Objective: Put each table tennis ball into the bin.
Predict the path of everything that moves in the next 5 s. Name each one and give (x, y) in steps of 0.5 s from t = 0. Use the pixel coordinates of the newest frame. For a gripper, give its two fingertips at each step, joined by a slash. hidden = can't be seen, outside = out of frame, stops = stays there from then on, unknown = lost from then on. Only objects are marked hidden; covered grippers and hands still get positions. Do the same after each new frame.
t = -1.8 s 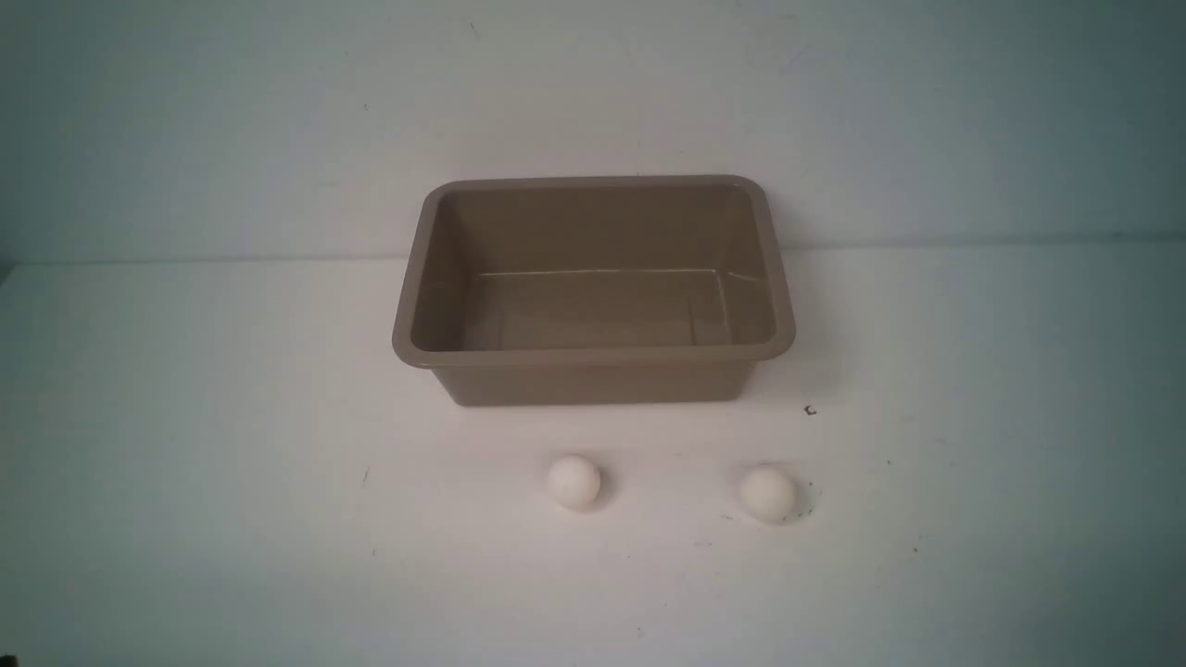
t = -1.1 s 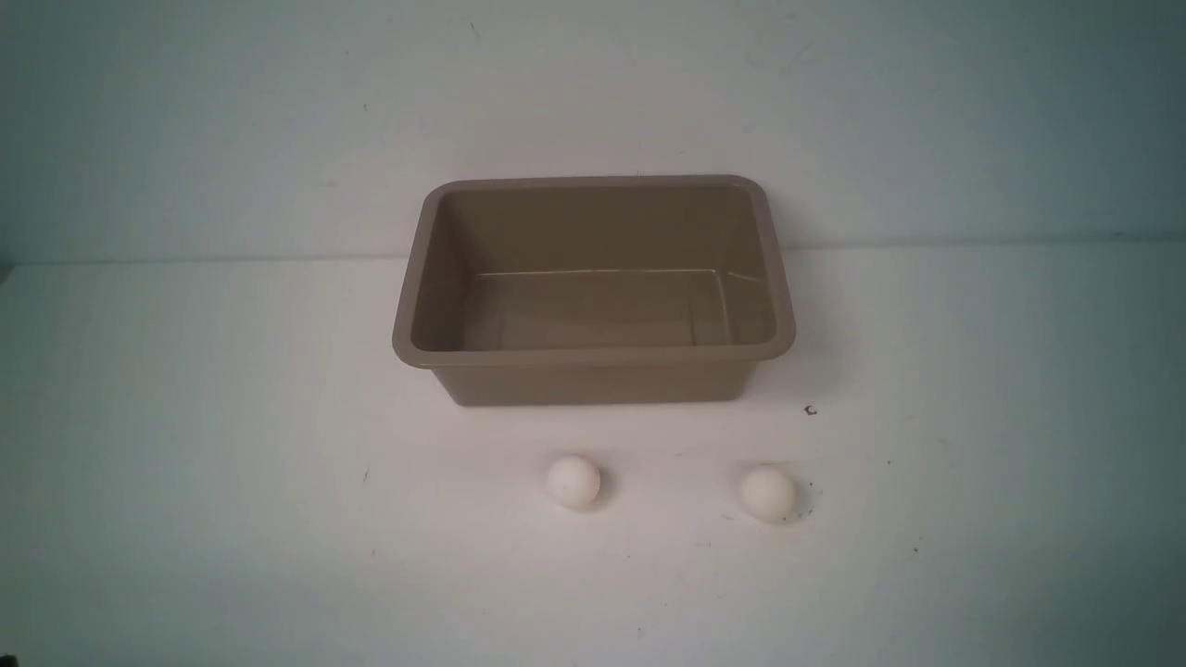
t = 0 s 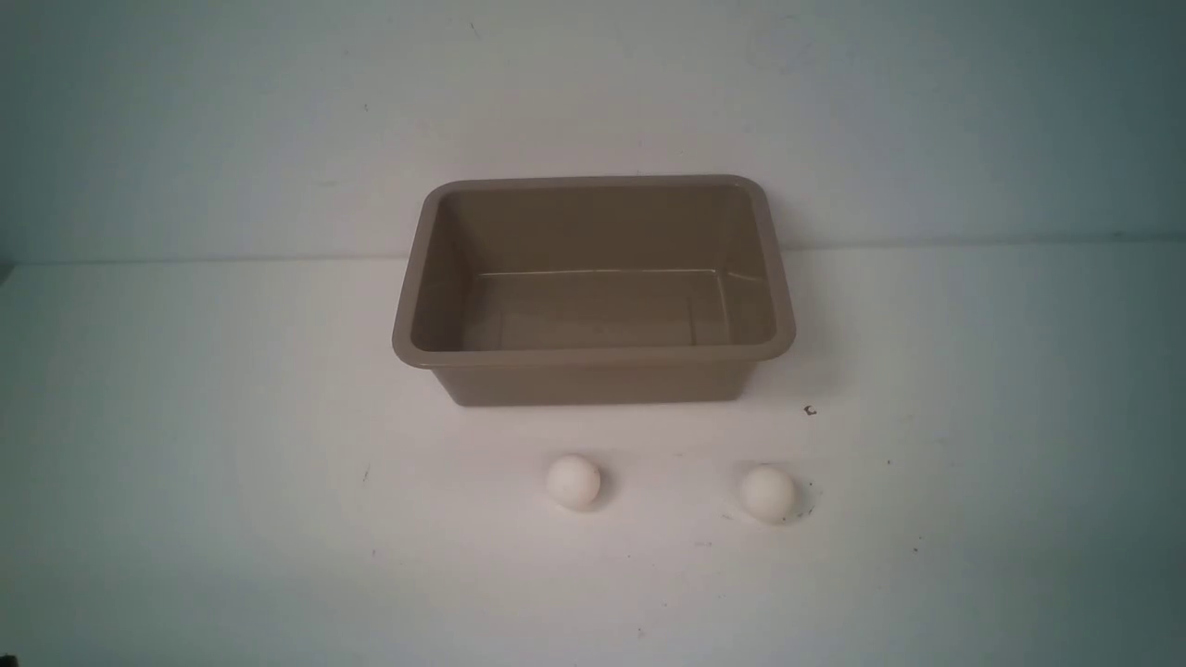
robot's right gripper: outside outside (1014, 306)/(1015, 306) (1097, 269)/(1098, 269) (1055, 93)/(1056, 93) outside (1086, 332)/(1087, 331) (831, 464)/(831, 463) (766, 482)/(803, 450) (731, 500)/(785, 456) (743, 487)/(796, 444)

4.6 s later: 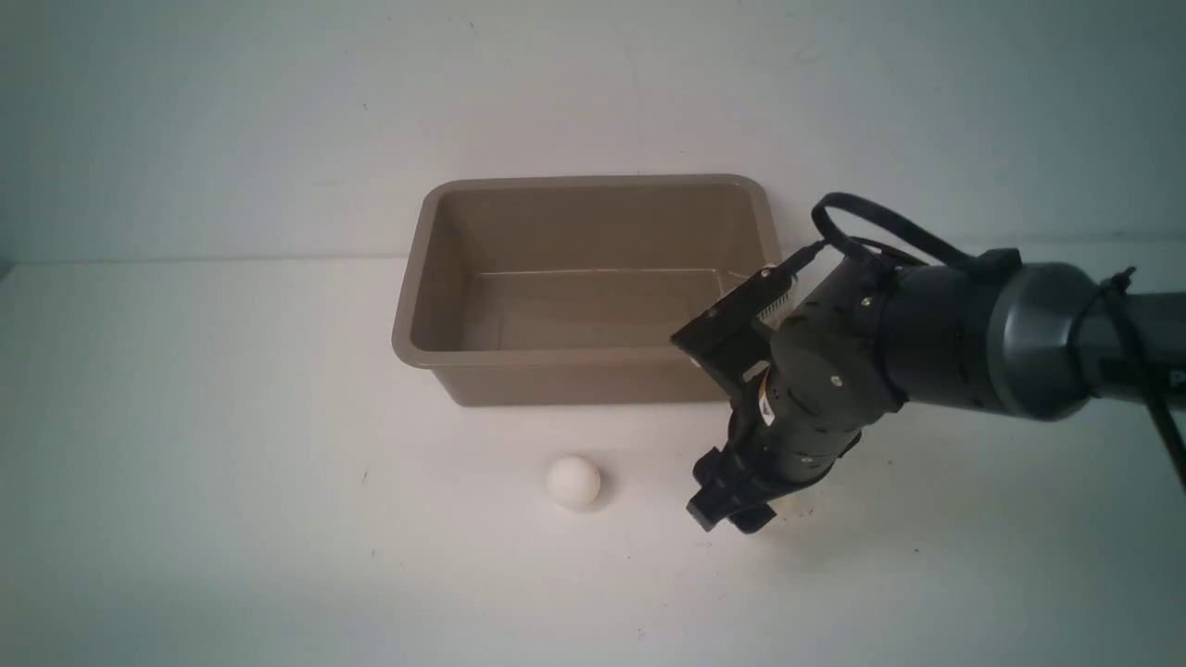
white table tennis ball: (767, 493) (767, 493) hidden hidden hidden hidden hidden hidden hidden hidden (667, 315)
robot's right gripper: (732, 502)/(784, 457) (745, 485)/(798, 443) (738, 499)/(790, 458) (755, 510)/(792, 479) (657, 259)/(702, 225) (600, 274)/(636, 241) (595, 272)/(630, 239) (607, 259)/(643, 228) (612, 322)/(645, 291) (614, 320)/(649, 286) (655, 181)/(681, 155)

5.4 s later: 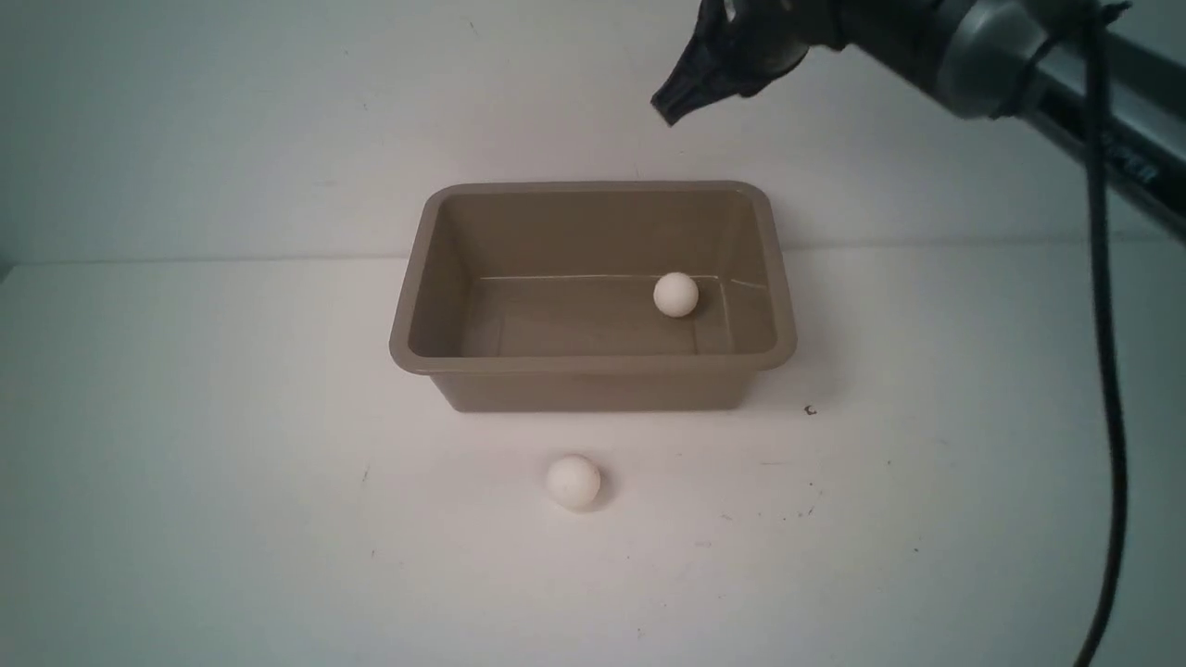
white table tennis ball: (676, 295) (647, 293) (602, 304) (573, 313) (570, 319) (568, 324) (565, 330) stops
robot's left gripper: outside outside outside (59, 290)/(59, 290) (278, 339)/(278, 339) (276, 366)/(276, 366) (175, 480)/(175, 480) (297, 522)/(297, 522) outside (303, 468)/(303, 468) (398, 448)/(435, 468)
robot's right gripper: (778, 68)/(778, 68) outside outside outside outside outside outside outside outside outside outside

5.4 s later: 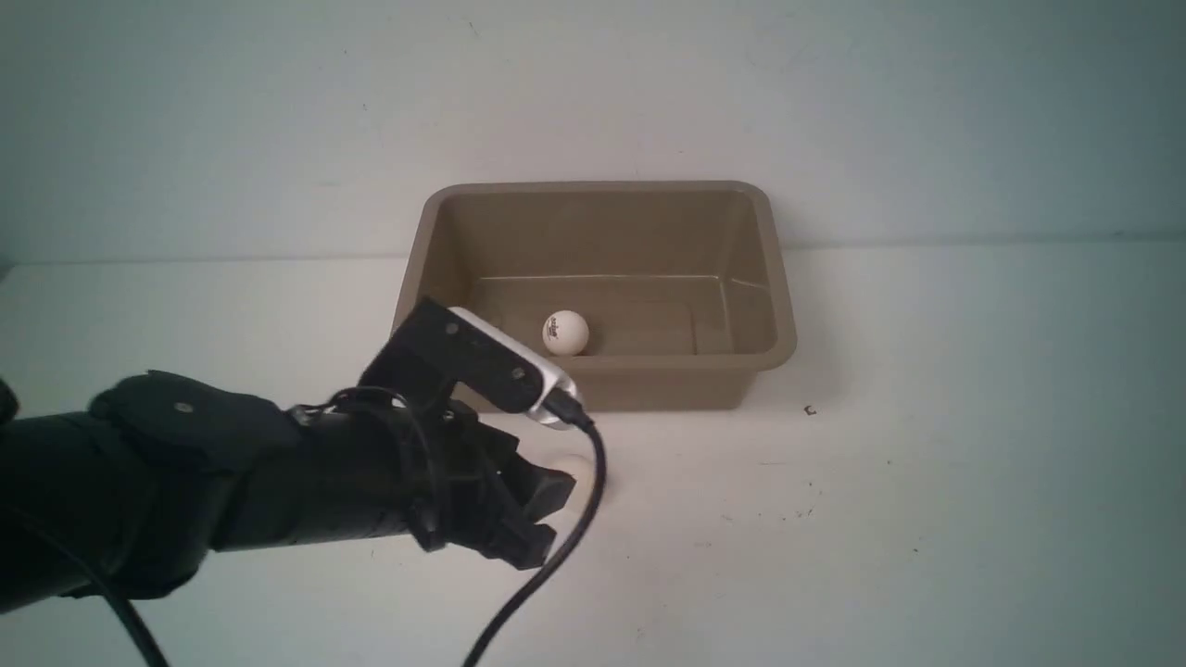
robot's left gripper: (515, 459)/(558, 492) (542, 457)/(590, 479) (545, 444)/(593, 464) (548, 449)/(598, 473) (545, 462)/(601, 490) (569, 466)/(609, 486) (641, 496)/(681, 513) (644, 230)/(695, 250) (572, 214)/(615, 232) (567, 250)/(605, 270) (562, 253)/(605, 276)

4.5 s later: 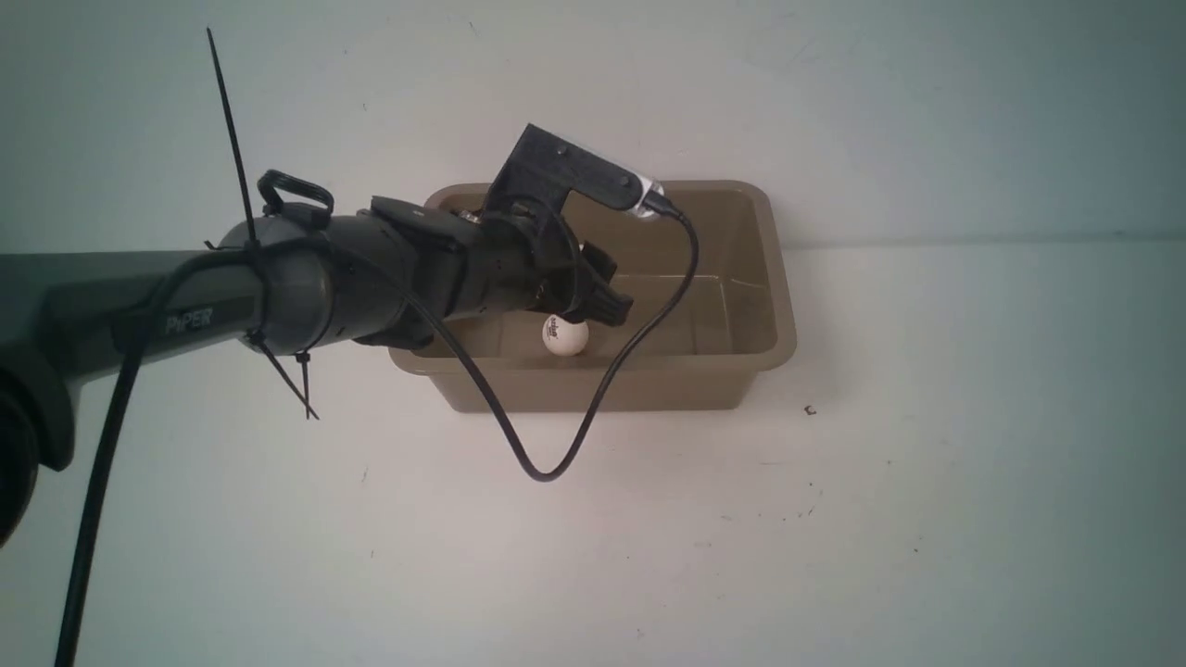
white table tennis ball: (565, 333) (565, 333) hidden hidden hidden (637, 374) (619, 371) (619, 371) (636, 369) stops
robot's left gripper: (567, 250)/(605, 270) (562, 253)/(605, 276) (556, 79)/(557, 80) (309, 167)/(309, 167) (67, 328)/(67, 328) (42, 429)/(42, 429) (23, 437)/(23, 437) outside outside (24, 519)/(24, 519) (61, 634)/(61, 634)

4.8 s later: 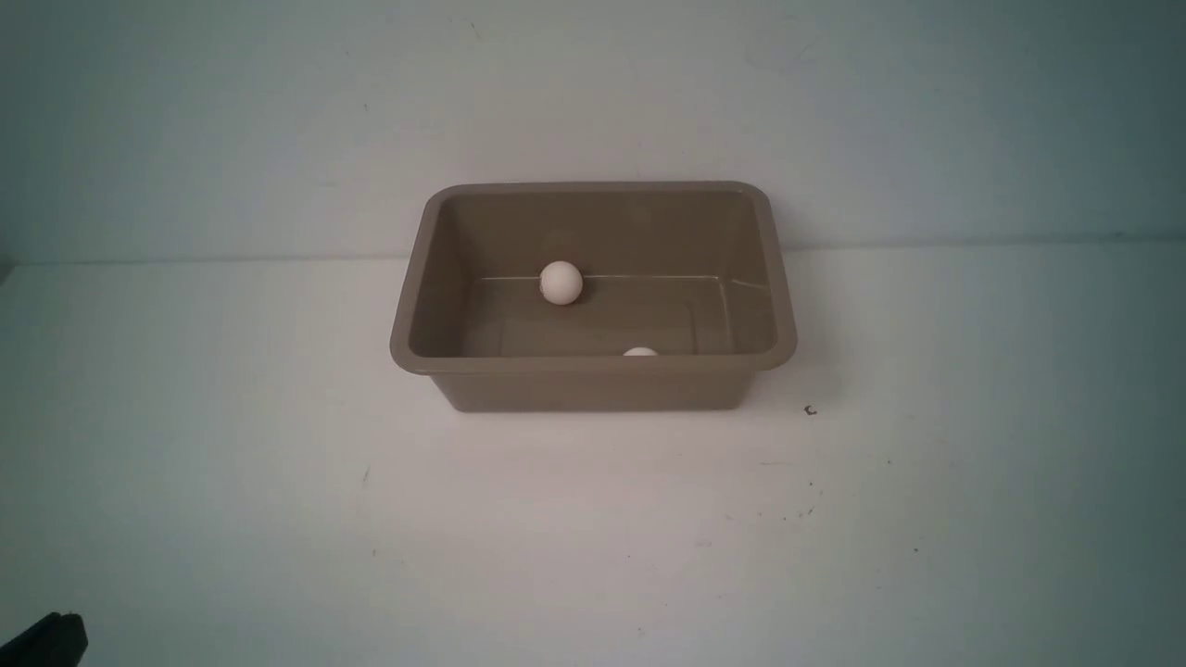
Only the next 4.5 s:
robot's left gripper: (72, 632)/(72, 632) (37, 651)/(37, 651) outside stops

